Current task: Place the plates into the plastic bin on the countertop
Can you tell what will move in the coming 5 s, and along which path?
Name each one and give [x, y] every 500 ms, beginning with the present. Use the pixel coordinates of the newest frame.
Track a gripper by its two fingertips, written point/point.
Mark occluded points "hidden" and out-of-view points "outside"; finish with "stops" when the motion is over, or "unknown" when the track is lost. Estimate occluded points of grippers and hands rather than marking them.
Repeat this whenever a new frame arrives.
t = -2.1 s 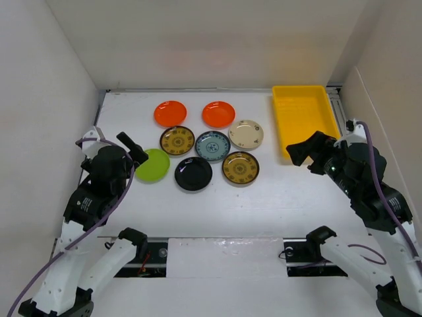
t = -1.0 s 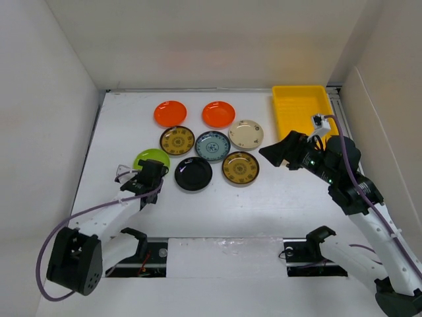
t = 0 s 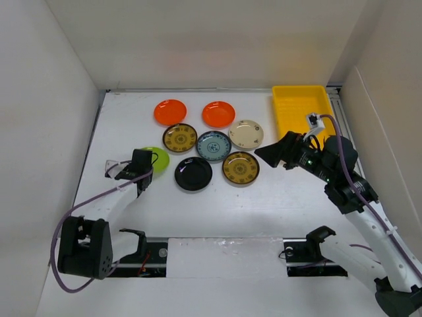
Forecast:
green plate: [152, 160] [189, 135] [212, 133] [244, 119] [295, 103] [297, 107] stops
black plate: [193, 174] [193, 174] [193, 174] [193, 174] [193, 174] [193, 174] [194, 173] [199, 162] [213, 143] [245, 120] [296, 97]
robot's left gripper: [147, 172]/[147, 171] [178, 144]/[179, 143] [194, 140]/[194, 140] [177, 146]/[196, 137] [168, 167]/[187, 158] [168, 176]/[187, 166] [180, 177]/[183, 176] [179, 165]/[179, 165] [190, 154]/[191, 154] [173, 156]/[191, 146] [162, 163]/[180, 150]
robot's right gripper: [255, 149]/[268, 149] [228, 140]/[242, 142] [224, 136]/[224, 136] [273, 111]/[273, 111] [299, 109]/[300, 112] [299, 98]/[304, 116] [282, 106]/[290, 121] [247, 125]/[257, 130] [216, 165]/[219, 166] [243, 128]/[244, 129] [300, 103]/[301, 104]

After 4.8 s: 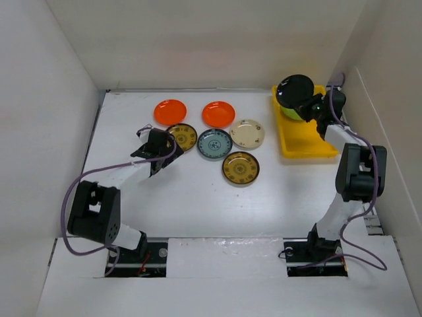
black plate: [295, 91] [298, 104] [297, 108] [297, 107] [297, 106] [297, 106] [297, 106] [297, 106] [297, 106] [297, 106] hidden
yellow patterned plate: [180, 137] [180, 137] [180, 137] [180, 137] [181, 137] [180, 139] [205, 136] [238, 126] [273, 112] [298, 105] [297, 106]
robot's left gripper: [161, 164]/[179, 152] [160, 161]/[178, 148] [159, 160]/[177, 148] [165, 158]/[182, 145] [170, 150]/[172, 148] [166, 145]/[167, 144] [190, 135]/[190, 134] [183, 140]/[200, 132] [181, 152]/[199, 143] [178, 148]/[197, 139] [190, 157]/[208, 150]
robot's right gripper: [291, 104]/[291, 105] [299, 110]/[300, 112] [297, 97]/[300, 114] [278, 112]/[285, 129] [275, 108]/[284, 122] [253, 118]/[262, 126] [223, 138]/[233, 140] [236, 126]/[237, 126] [301, 109]/[301, 109] [305, 96]/[309, 113] [296, 99]/[303, 117]

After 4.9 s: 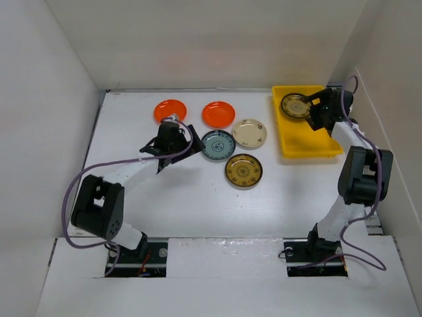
blue patterned plate: [218, 145] [218, 145] [217, 145] [217, 142] [221, 137] [259, 112] [289, 104] [297, 105] stops
yellow patterned plate: [244, 170] [244, 170] [244, 170] [244, 170] [244, 170] [244, 170] [244, 170] [244, 170] [246, 170] [241, 170] [238, 162]
robot's left gripper: [186, 154]/[204, 146] [195, 155]/[212, 147] [204, 149]/[205, 149] [196, 137]/[197, 137] [203, 140]/[203, 139] [193, 146]/[211, 140] [206, 160]/[227, 157] [207, 165]/[228, 162] [218, 171]/[238, 168] [227, 169]/[228, 169] [220, 153]/[220, 153]
robot's right gripper: [301, 99]/[306, 118] [280, 113]/[290, 129] [274, 119]/[284, 132] [246, 135]/[257, 142] [232, 143]/[236, 145] [264, 123]/[264, 123] [308, 102]/[308, 102] [309, 97]/[313, 116] [285, 127]/[293, 144] [275, 133]/[285, 144] [249, 159]/[257, 164]

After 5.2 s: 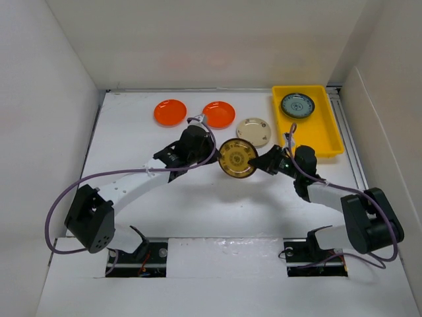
yellow patterned plate: [238, 158] [266, 120] [306, 100] [298, 105] stops
cream plate: [254, 132] [254, 132] [254, 132] [254, 132] [254, 132] [254, 132] [254, 131] [253, 127] [248, 120] [243, 119] [243, 116]
robot's left gripper: [220, 155]/[221, 155] [204, 156]/[225, 150] [197, 159]/[219, 155] [197, 161]/[219, 157] [192, 160]/[215, 155] [188, 158]/[209, 150] [181, 159]/[203, 152] [177, 161]/[199, 155] [178, 162]/[200, 156] [175, 161]/[197, 155] [174, 161]/[196, 154]
robot's right gripper: [248, 161]/[249, 162] [276, 128]/[276, 128] [311, 109]/[311, 109] [310, 100]/[313, 118] [273, 109]/[283, 125] [246, 145]/[254, 158] [248, 135]/[250, 145] [246, 130]/[248, 141] [247, 136]/[247, 137] [248, 133]/[249, 137] [250, 132]/[250, 132]

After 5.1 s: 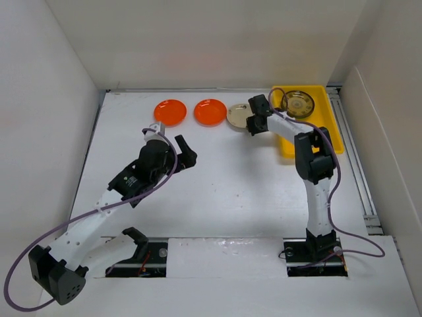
cream plate: [243, 116] [256, 110] [302, 97] [298, 103] stops
orange plate: [170, 112] [170, 112] [170, 112] [170, 112] [170, 112] [170, 112] [170, 113] [176, 121] [215, 137] [251, 122] [293, 102]
robot's left gripper: [173, 160]/[195, 154] [172, 161]/[194, 154] [179, 159]/[201, 152] [189, 153]/[211, 146] [162, 144]/[176, 129] [159, 130]/[168, 116] [162, 123]/[162, 123] [159, 121]/[159, 120] [198, 141]/[198, 140] [189, 144]/[206, 136] [189, 152]/[207, 142]
robot's right gripper: [250, 129]/[250, 129] [259, 114]/[259, 114] [306, 110]/[306, 110] [308, 94]/[309, 115] [272, 119]/[280, 137] [250, 140]/[259, 152] [252, 139]/[260, 151] [228, 145]/[238, 150] [227, 127]/[237, 132] [249, 122]/[249, 122] [316, 113]/[316, 113]

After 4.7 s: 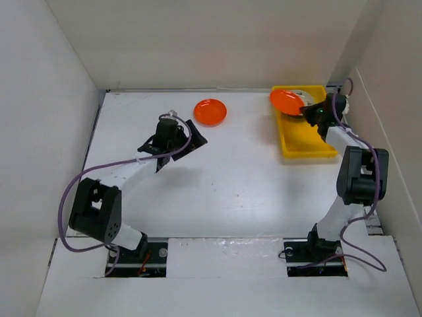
orange plate: [287, 102] [298, 102] [298, 102] [299, 101] [299, 101] [299, 101] [299, 101] [299, 101] [299, 101] hidden hidden
orange plate: [210, 112] [210, 112] [210, 112] [211, 111] [213, 113] [216, 126] [232, 142] [253, 123] [287, 100] [299, 100] [299, 100]
robot's left gripper: [189, 150]/[206, 141] [188, 151]/[206, 142] [189, 137]/[206, 126] [194, 123]/[209, 112] [202, 117]/[202, 117] [200, 122]/[201, 122] [213, 142]/[214, 141] [200, 141]/[216, 135] [181, 153]/[199, 148] [178, 161]/[197, 157] [165, 154]/[186, 148]
robot's right gripper: [301, 109]/[301, 109] [314, 99]/[317, 112] [310, 96]/[316, 116] [288, 126]/[295, 143] [297, 127]/[302, 140] [277, 127]/[284, 137] [244, 133]/[255, 140] [250, 129]/[250, 129] [311, 112]/[311, 112] [312, 87]/[316, 106] [298, 95]/[309, 114]

